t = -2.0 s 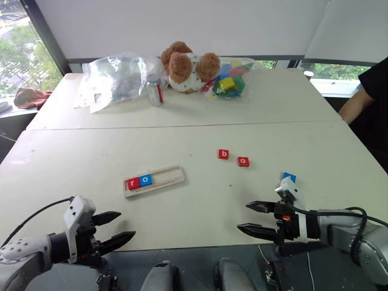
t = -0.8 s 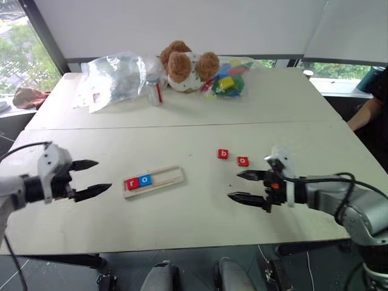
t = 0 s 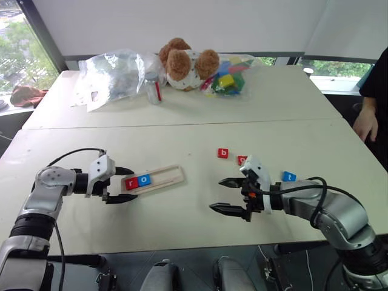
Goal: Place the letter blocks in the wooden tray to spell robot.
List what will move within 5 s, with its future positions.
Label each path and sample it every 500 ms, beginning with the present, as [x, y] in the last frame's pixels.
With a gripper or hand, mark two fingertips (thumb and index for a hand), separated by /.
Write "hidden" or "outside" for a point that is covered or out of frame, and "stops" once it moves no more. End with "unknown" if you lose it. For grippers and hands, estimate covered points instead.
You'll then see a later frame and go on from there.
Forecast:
wooden tray: [153, 181] [155, 183] [166, 183] [184, 184] [187, 184] [183, 184] [184, 184] [186, 183] stops
red letter r block: [132, 183] [133, 186] [144, 184] [162, 182] [166, 181] [161, 182] [162, 182] [164, 181] stops
blue letter o block: [144, 180] [146, 182] [156, 182] [175, 181] [178, 181] [174, 181] [175, 181] stops
red letter b block: [223, 153] [222, 153] [223, 154] [223, 154] [223, 154] [216, 152] [218, 147] [248, 181] [249, 184] [250, 185] [236, 182]
left gripper: [135, 173]/[138, 196] [135, 177]/[138, 198] [147, 175]/[148, 197] [166, 173]/[165, 196] [151, 161]/[154, 187] [141, 157]/[150, 182] [144, 156]/[153, 181] [158, 170]/[161, 199] [161, 169]/[163, 198] [165, 176]/[167, 207] [156, 176]/[160, 206]
right gripper: [218, 182]/[209, 206] [221, 181]/[211, 203] [234, 168]/[220, 184] [241, 158]/[222, 169] [232, 153]/[210, 159] [224, 152]/[204, 156] [222, 148]/[214, 151] [254, 182]/[243, 184] [265, 175]/[241, 175] [260, 175]/[250, 194] [241, 173]/[238, 195]
human hand: [373, 141]/[363, 142] [375, 143]/[364, 146] [377, 144]/[366, 148] [375, 143]/[363, 146] [372, 143]/[361, 145] [363, 139]/[352, 141] [365, 139]/[355, 141] [368, 141]/[358, 142] [370, 142]/[360, 142] [370, 142]/[361, 143] outside

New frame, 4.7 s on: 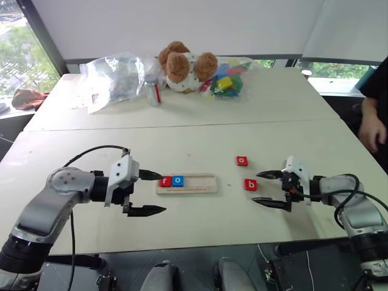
red letter b block: [250, 185] [227, 181] [205, 177] [190, 176] [188, 180] stops
left gripper: [164, 177]/[167, 209] [151, 176]/[155, 205] [138, 174]/[144, 201] [135, 174]/[142, 200] [138, 173]/[145, 199] [140, 172]/[147, 198] [142, 171]/[150, 196] [146, 169]/[153, 193] [150, 169]/[157, 194] [150, 169]/[157, 194] [156, 164]/[163, 191]
right gripper: [256, 175]/[251, 199] [232, 172]/[229, 192] [207, 170]/[206, 185] [192, 169]/[192, 182] [189, 173]/[189, 186] [187, 171]/[188, 191] [186, 168]/[187, 193] [187, 165]/[184, 193] [188, 163]/[183, 190] [190, 158]/[186, 185] [221, 152]/[209, 169]

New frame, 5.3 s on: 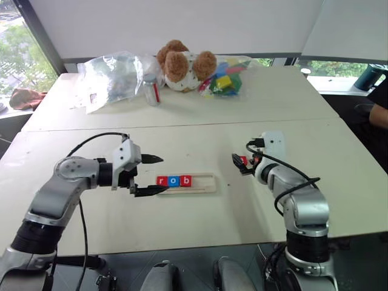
red letter o block: [241, 161] [240, 160] [259, 165] [254, 188] [256, 189] [256, 189] [246, 185] [210, 176] [202, 178] [197, 179] [195, 180]
left gripper: [164, 160]/[169, 187] [163, 162]/[169, 189] [164, 164]/[169, 190] [166, 161]/[170, 187] [164, 165]/[166, 193] [161, 171]/[165, 199] [155, 170]/[161, 197] [147, 171]/[152, 197] [149, 174]/[155, 199] [150, 174]/[158, 199] [151, 174]/[159, 198]
right gripper: [256, 153]/[233, 155] [246, 159]/[233, 159] [263, 164]/[252, 165] [264, 182]/[240, 182] [260, 158]/[247, 179] [254, 174]/[256, 199] [245, 178]/[246, 192] [210, 169]/[210, 183] [202, 171]/[201, 185] [196, 172]/[195, 186] [198, 168]/[195, 183]

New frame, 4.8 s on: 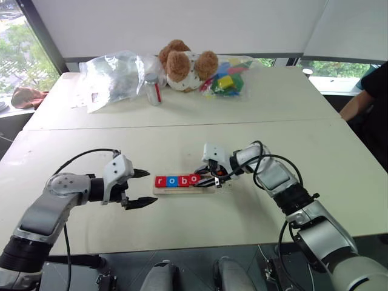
blue letter t block: hidden hidden hidden hidden [286, 177] [287, 177] [282, 175] [270, 176] [257, 176] [253, 176] [238, 175]
left gripper: [150, 174]/[158, 198] [152, 173]/[159, 198] [157, 173]/[164, 200] [173, 172]/[178, 200] [182, 172]/[186, 200] [181, 172]/[186, 200] [179, 171]/[184, 198] [172, 169]/[177, 196] [165, 167]/[169, 194] [156, 167]/[161, 194] [150, 168]/[155, 193]
right gripper: [195, 172]/[193, 186] [202, 161]/[198, 180] [229, 138]/[214, 156] [267, 160]/[247, 166] [291, 174]/[269, 172] [291, 175]/[272, 175] [285, 176]/[270, 180] [272, 174]/[261, 186] [260, 171]/[252, 192] [252, 169]/[249, 190] [236, 168]/[235, 183]
human hand: outside outside outside outside [363, 139]/[361, 144] [360, 137]/[358, 141] [358, 135]/[356, 140] [357, 134]/[355, 139] [355, 133]/[353, 138] outside outside

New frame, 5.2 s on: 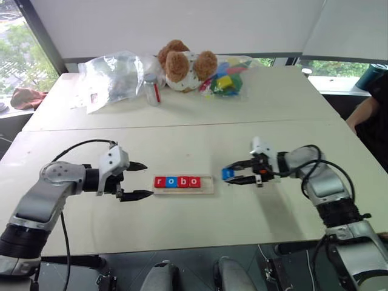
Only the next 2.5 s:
blue letter t block: [228, 174] [215, 178] [209, 180] stops
right gripper: [226, 167]/[225, 181] [213, 172]/[211, 186] [207, 173]/[205, 187] [204, 171]/[202, 188] [206, 165]/[202, 187] [207, 160]/[201, 186]

